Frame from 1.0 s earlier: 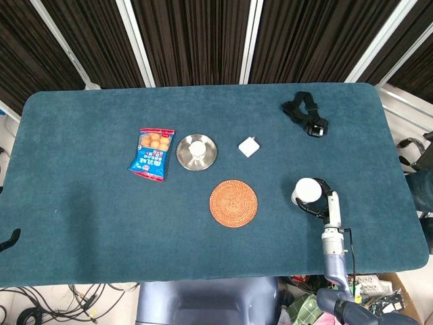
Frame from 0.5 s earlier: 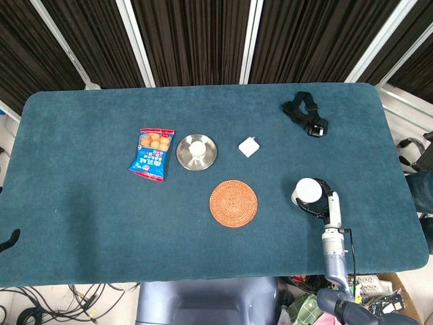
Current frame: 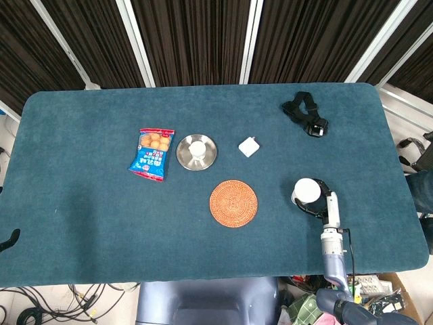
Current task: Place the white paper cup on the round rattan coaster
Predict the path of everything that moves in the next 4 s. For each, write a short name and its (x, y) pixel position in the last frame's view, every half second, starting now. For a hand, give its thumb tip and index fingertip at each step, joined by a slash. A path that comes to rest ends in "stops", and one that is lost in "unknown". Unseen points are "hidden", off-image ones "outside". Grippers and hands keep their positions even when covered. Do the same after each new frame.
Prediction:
white paper cup: (306, 192) (305, 190) (290, 184) (242, 189) (233, 195) stops
right robot hand: (296, 199)/(313, 179) (295, 198)/(312, 178) (281, 194)/(296, 171) (235, 201)/(244, 173) (227, 207)/(236, 180) (225, 212)/(231, 179) (236, 212)/(244, 170) (280, 207)/(284, 162) (322, 204)/(321, 160)

